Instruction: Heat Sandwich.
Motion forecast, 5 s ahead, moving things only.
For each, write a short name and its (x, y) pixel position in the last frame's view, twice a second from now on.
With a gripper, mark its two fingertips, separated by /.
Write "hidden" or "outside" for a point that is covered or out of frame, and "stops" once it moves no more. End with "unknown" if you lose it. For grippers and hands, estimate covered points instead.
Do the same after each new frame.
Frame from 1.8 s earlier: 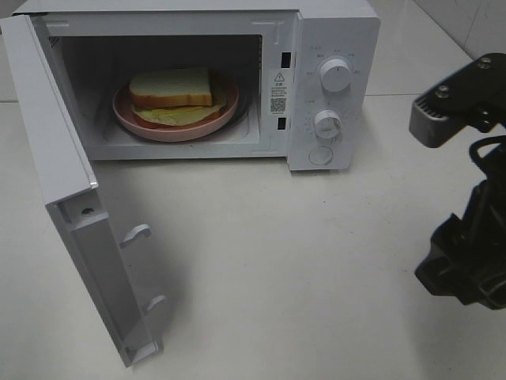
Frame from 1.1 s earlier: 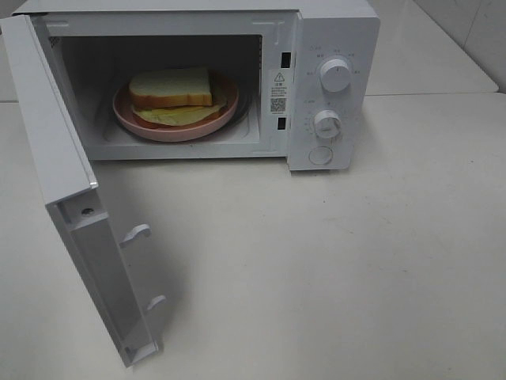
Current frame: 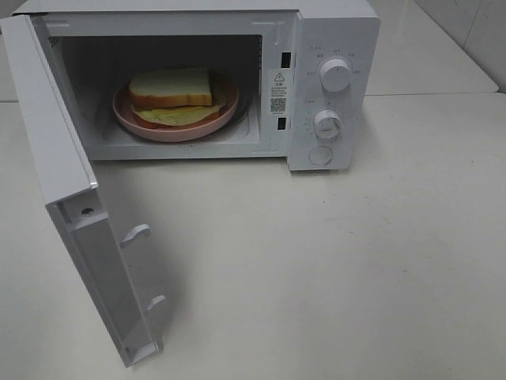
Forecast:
white microwave door: (77, 184) (77, 184) (77, 184) (77, 184) (77, 184) (77, 184) (77, 184) (77, 184) (77, 184) (79, 183) (99, 172)

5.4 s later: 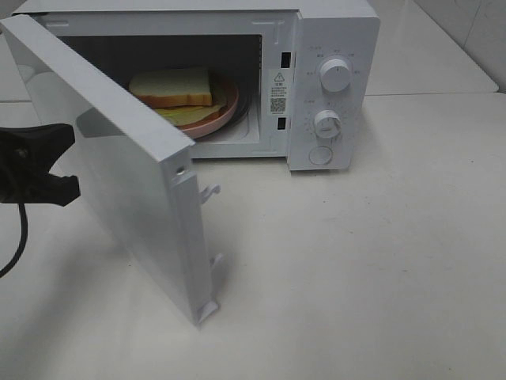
white microwave door: (115, 163) (148, 132) (159, 115) (162, 103) (163, 97) stops
left gripper: (69, 130)/(73, 135) (126, 112)/(130, 116) (172, 100)/(177, 103) (210, 89)/(216, 93) (234, 84)/(239, 87) (237, 83)/(243, 86) (229, 85)/(235, 88) (238, 113)/(243, 117) (253, 177)/(258, 183) (230, 215)/(234, 221) outside

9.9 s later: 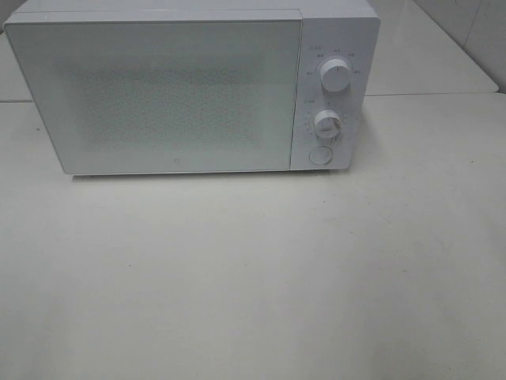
right gripper: outside outside outside (409, 135)/(454, 131) (392, 140)/(440, 137) (369, 146)/(421, 145) (346, 152)/(402, 154) (327, 146)/(384, 148) (309, 135)/(367, 137) (297, 127)/(355, 128) (300, 125)/(352, 126)

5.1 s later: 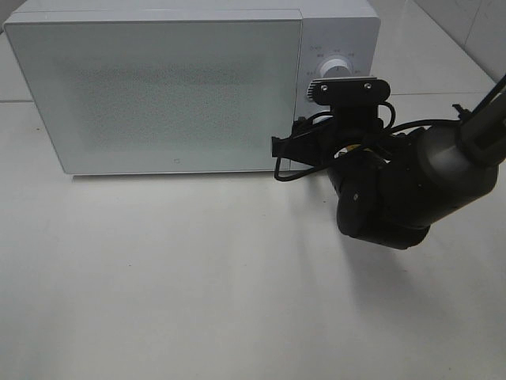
right gripper: (300, 125)/(351, 125) (313, 125)/(342, 125) (315, 124)/(340, 126) (317, 118)/(337, 132) (324, 114)/(330, 136) (331, 113)/(324, 137) (334, 112)/(321, 138) (333, 110)/(321, 142) (322, 112)/(324, 151) (311, 115)/(328, 160) (286, 138)/(327, 172)

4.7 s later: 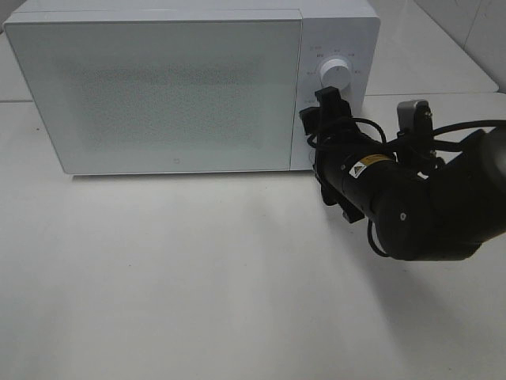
right gripper: (307, 116)/(329, 163) (273, 153)/(326, 178) (276, 221)/(326, 208) (331, 280)/(379, 254) (429, 314)/(465, 284) outside outside outside outside outside outside

